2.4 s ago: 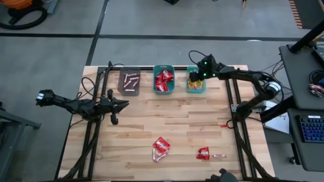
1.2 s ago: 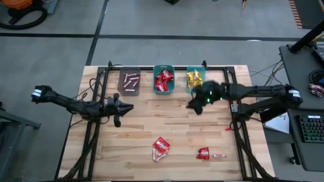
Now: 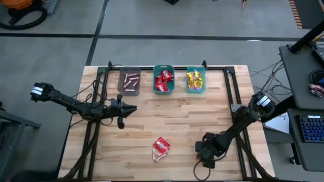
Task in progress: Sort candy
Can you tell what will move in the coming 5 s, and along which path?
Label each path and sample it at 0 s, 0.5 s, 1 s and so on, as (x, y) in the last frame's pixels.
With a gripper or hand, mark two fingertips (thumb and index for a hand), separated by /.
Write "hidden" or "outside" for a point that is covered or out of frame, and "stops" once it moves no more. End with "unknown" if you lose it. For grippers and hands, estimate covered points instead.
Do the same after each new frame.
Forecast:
red candy packet: hidden (201, 154) (197, 151) (198, 151) (198, 152) hidden (181, 115) (171, 80) (167, 79) (165, 81) (165, 81)
passerby's right hand: outside (45, 104)/(46, 111) (31, 41)/(34, 49) outside outside outside outside outside outside outside outside
robot's left gripper: (137, 107)/(137, 108) (138, 108)/(138, 110) (138, 108)/(138, 110) (138, 108)/(138, 109) (138, 108)/(138, 109) (138, 108)/(138, 109) (138, 108)/(138, 109) (137, 106)/(138, 107) (137, 106)/(137, 107) (140, 112)/(140, 113) (152, 126)/(152, 128)
robot's right gripper: (206, 157)/(206, 151) (204, 151)/(204, 151) (196, 144)/(196, 144) (199, 153)/(199, 147) (198, 153)/(198, 145) (196, 147)/(196, 147) (179, 112)/(179, 112) (170, 79)/(170, 79) (166, 80)/(168, 77) (171, 94)/(173, 89) (184, 125)/(184, 119)

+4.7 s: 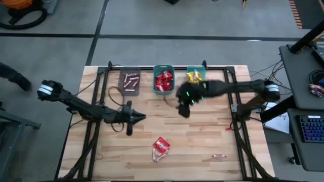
pink candy roll: (154, 155) (154, 155) (154, 155) (154, 155) (153, 154) (153, 154) (153, 152) (149, 148) hidden hidden hidden
robot's left gripper: (146, 116)/(146, 117) (151, 138)/(150, 143) (155, 149)/(151, 155) (154, 151)/(151, 155) (152, 150)/(149, 154) (156, 152)/(152, 155) (154, 153)/(152, 154) (148, 144)/(148, 144) (127, 82)/(127, 83) (124, 75)/(125, 76) (129, 76)/(132, 79)
robot's right gripper: (176, 107)/(178, 102) (189, 138)/(188, 132) (188, 141)/(187, 135) (188, 141)/(187, 135) (188, 141)/(188, 135) (188, 141)/(187, 135) (187, 141)/(187, 135) (187, 141)/(186, 135) (182, 130)/(182, 124) (179, 128)/(180, 122) (178, 118)/(179, 112)

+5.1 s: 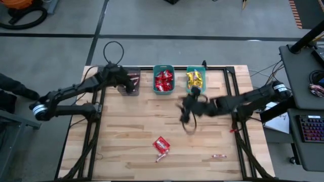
pink candy roll: (219, 156) (219, 156) (219, 156) hidden hidden hidden (185, 133) (165, 117) (160, 116) stops
robot's left gripper: (133, 78)/(136, 81) (144, 93)/(144, 98) (144, 94)/(145, 99) (148, 95)/(148, 100) (151, 94)/(151, 99) (152, 95)/(152, 100) (152, 107)/(152, 112) (152, 113)/(151, 119) (160, 115)/(159, 120) (163, 117)/(163, 121) (163, 118)/(163, 119)
robot's right gripper: (176, 105)/(178, 100) (182, 119)/(182, 116) (211, 152)/(212, 148) (222, 160)/(222, 156) (220, 158)/(220, 154) (214, 154)/(214, 154) (186, 132)/(186, 132) (166, 113)/(166, 113) (161, 115)/(161, 115) stops

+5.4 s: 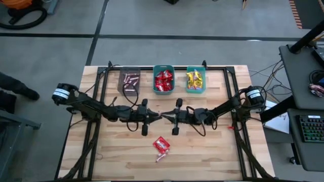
pink candy roll: (160, 115) hidden hidden hidden (129, 85) stops
robot's left gripper: (162, 116)/(162, 117) (135, 88)/(136, 88) (122, 80)/(125, 82) (133, 88)/(136, 91) (138, 124)/(139, 128) (145, 144)/(145, 146) (155, 144)/(155, 144) (156, 144)/(156, 144) (157, 143)/(157, 143) (148, 135)/(148, 135) (141, 119)/(141, 119)
robot's right gripper: (161, 114)/(161, 113) (164, 107)/(165, 105) (164, 108)/(165, 106) (160, 128)/(161, 125) (165, 141)/(166, 138) (163, 142)/(165, 138) (166, 143)/(168, 139) (164, 145)/(167, 141) (158, 143)/(160, 141) (166, 127)/(166, 126) (190, 80)/(190, 80)

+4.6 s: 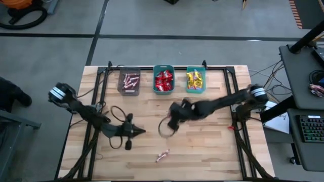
pink candy roll: (164, 153) (164, 153) (164, 153) (164, 153) (164, 153) (163, 153) (163, 153) (163, 152) (159, 145) (155, 137) (152, 133)
robot's left gripper: (146, 132)/(146, 132) (140, 117)/(140, 117) (139, 108)/(139, 108) (144, 116)/(144, 116) (156, 134)/(156, 134) (161, 150)/(161, 154) (162, 150)/(162, 155) (160, 149)/(161, 149) (161, 145)/(161, 146) (164, 143)/(164, 144) (142, 113)/(143, 113)
robot's right gripper: (171, 116)/(171, 116) (183, 79)/(183, 78) (162, 74)/(163, 73) (164, 81)/(168, 77) (169, 117)/(171, 112) (178, 140)/(179, 133) (179, 145)/(180, 138) (178, 146)/(179, 139) (171, 150)/(170, 143) (168, 148)/(168, 141) (172, 138)/(173, 130)

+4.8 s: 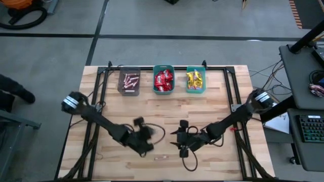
pink candy roll: (152, 133) hidden hidden hidden hidden (132, 81) stops
pink candy roll: (161, 158) (161, 158) (161, 158) (161, 158) (161, 158) (161, 158) (162, 156) (163, 149) (162, 149) (164, 148) (151, 126)
robot's left gripper: (156, 131)/(156, 131) (128, 86)/(128, 86) (124, 75)/(127, 77) (141, 94)/(143, 97) (146, 125)/(148, 129) (152, 135)/(153, 139) (153, 143)/(154, 148) (156, 145)/(157, 152) (162, 147)/(163, 154) (162, 149)/(162, 150) (152, 125)/(152, 126)
robot's right gripper: (170, 143)/(170, 135) (173, 135)/(174, 128) (174, 135)/(175, 128) (174, 147)/(173, 140) (165, 160)/(163, 153) (163, 160)/(162, 156) (163, 157)/(162, 156) (165, 150)/(165, 148) (164, 149)/(163, 148) (164, 150)/(163, 147) (167, 135)/(168, 128)

